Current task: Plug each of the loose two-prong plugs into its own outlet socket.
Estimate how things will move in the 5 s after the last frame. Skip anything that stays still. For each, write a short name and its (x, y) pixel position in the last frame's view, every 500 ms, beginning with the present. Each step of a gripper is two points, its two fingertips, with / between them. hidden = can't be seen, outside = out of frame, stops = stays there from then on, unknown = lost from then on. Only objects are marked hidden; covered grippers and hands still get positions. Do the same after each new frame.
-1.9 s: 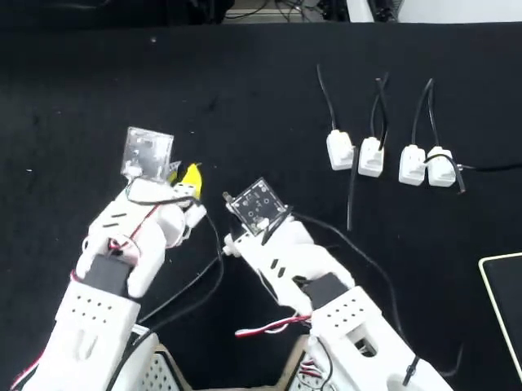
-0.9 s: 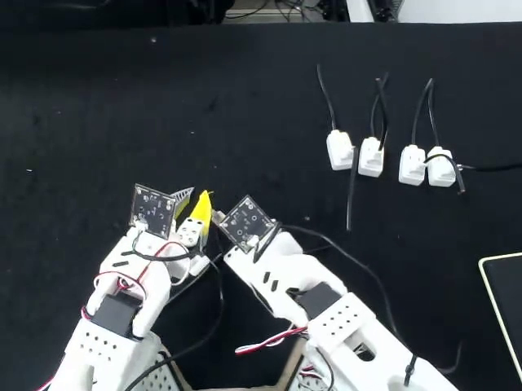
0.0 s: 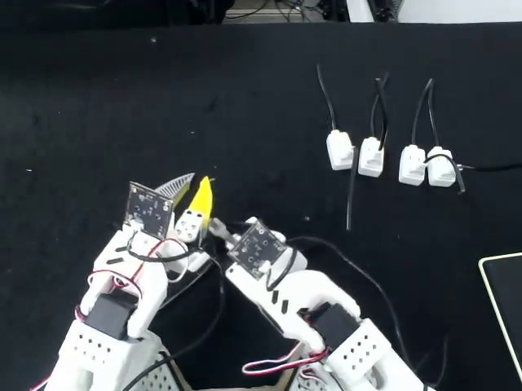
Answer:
left gripper: (194, 173)/(206, 177) (200, 191)/(212, 196) (198, 191)/(210, 195) (198, 189)/(209, 194) (197, 188)/(208, 193) (197, 188)/(208, 193) (198, 189)/(209, 194) (197, 191)/(209, 195) (189, 196)/(201, 200) (185, 195)/(196, 199) (182, 192)/(193, 195)

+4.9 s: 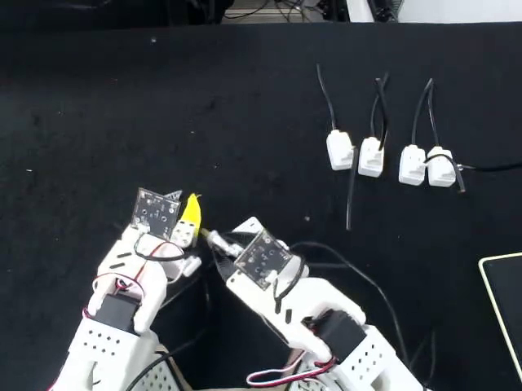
white two-prong plug with black cord: (220, 242) (248, 231) hidden (275, 219) (268, 221) (262, 219) (261, 215) (270, 216) (267, 217) stops
left gripper: (182, 191)/(193, 194) (181, 195)/(193, 199) (182, 214)/(193, 217) (182, 222)/(193, 225) stops
right gripper: (212, 244)/(222, 234) (243, 235)/(252, 226) (261, 216)/(271, 210) (268, 215)/(279, 211) (262, 222)/(273, 217) (256, 220)/(267, 215) (255, 216)/(267, 211) (264, 217)/(276, 212) (262, 217)/(273, 212) stops

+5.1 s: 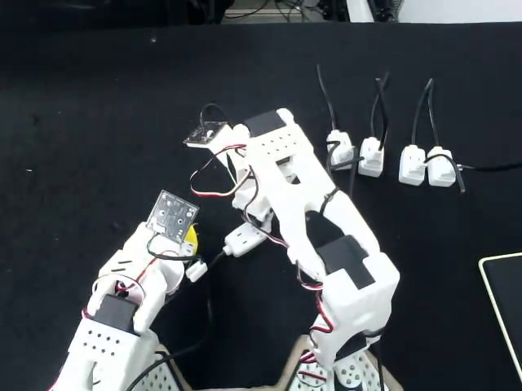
white two-prong plug with black cord: (266, 220) (266, 220) (266, 220) (265, 217) (264, 224) (261, 222) (256, 221) (251, 221) (247, 220) hidden hidden
white outlet socket with black cord: (245, 238) (245, 238) (245, 238) (245, 238) (241, 241) (241, 240) (238, 239) (236, 237) (236, 239) (243, 256) (251, 273)
left gripper: (182, 222)/(193, 225) (182, 222)/(193, 225) (182, 222)/(193, 225) (182, 222)/(193, 225) (182, 222)/(193, 225) (182, 222)/(193, 225) (174, 219)/(185, 222) (166, 216)/(177, 219) (161, 214)/(172, 217) (166, 214)/(177, 217) (170, 215)/(182, 218)
right gripper: (260, 220)/(272, 215) (260, 220)/(272, 215) (260, 220)/(272, 215) (259, 217)/(271, 212) (258, 223)/(269, 218) (255, 222)/(267, 218) (250, 221)/(261, 216) (244, 221)/(255, 214) (242, 223)/(252, 215) (251, 237)/(262, 230) (261, 252)/(271, 244)

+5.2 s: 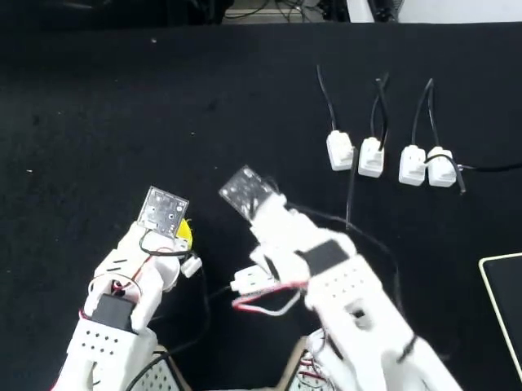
white two-prong plug with black cord: hidden hidden hidden hidden (282, 261) (289, 253) (283, 248) (278, 250) (278, 253) (279, 259) (280, 264)
white outlet socket with black cord: (254, 279) (254, 278) (254, 274) (254, 267) (254, 263) (254, 263) (254, 263) (254, 263) (253, 264) (251, 266) (249, 268)
white socket and plug pair with black cords: (341, 150) (341, 150) (341, 150) (341, 150) (341, 150) (341, 150) (341, 150) (333, 150) (327, 150) stops
left gripper: (172, 215)/(184, 218) (172, 215)/(184, 218) (160, 211)/(172, 214) (147, 204)/(159, 207) (146, 200)/(158, 201) stops
right gripper: (265, 257)/(275, 250) (258, 264)/(266, 256) (256, 266)/(263, 257) (264, 265)/(272, 255) (281, 262)/(290, 254) (290, 257)/(300, 250) (314, 233)/(327, 228) (314, 234)/(327, 229) (294, 251)/(305, 243) (287, 259)/(295, 248) (281, 266)/(286, 252)

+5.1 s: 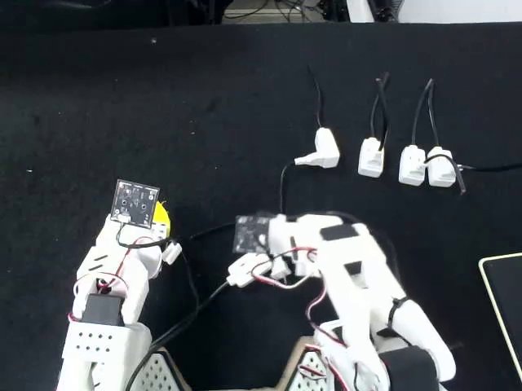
white two-prong plug with black cord: (280, 266) (274, 264) (269, 262) (264, 267) (268, 272) (269, 241) hidden hidden hidden hidden hidden
white outlet socket with black cord: (249, 268) (245, 265) (241, 262) (237, 272) (231, 279) stops
left gripper: (146, 200)/(158, 201) (133, 199)/(146, 200) (121, 198)/(133, 199) (121, 198)/(133, 199) (113, 200)/(126, 200) stops
right gripper: (280, 268)/(284, 253) (272, 272)/(278, 257) (264, 275)/(272, 261) (261, 275)/(270, 266) (264, 279)/(273, 270) (266, 253)/(275, 244) (316, 231)/(324, 223) (310, 250)/(319, 243) (296, 256)/(305, 248) (282, 261)/(290, 253) (318, 238)/(327, 232)

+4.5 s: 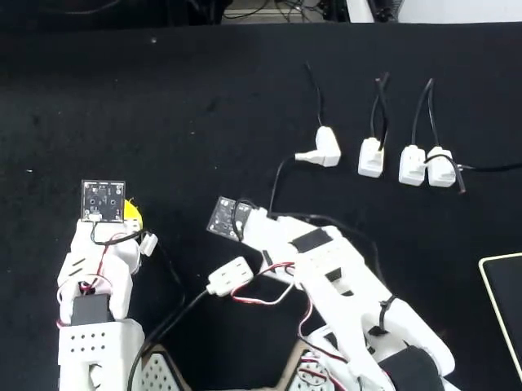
left gripper: (113, 200)/(126, 200) (113, 200)/(126, 200) (113, 200)/(126, 200) (113, 200)/(126, 200) (113, 200)/(126, 200) (124, 198)/(137, 199) (152, 197)/(164, 198) (170, 199)/(182, 200) (185, 201)/(197, 203) (191, 202)/(203, 204) (192, 201)/(203, 203)
right gripper: (282, 261)/(290, 253) (318, 238)/(327, 232) (320, 245)/(330, 238) (313, 259)/(323, 252) (315, 262)/(324, 255) (285, 254)/(293, 246) (251, 261)/(259, 252) (238, 263)/(245, 253) (229, 261)/(235, 251) (221, 260)/(226, 250) (217, 260)/(223, 250)

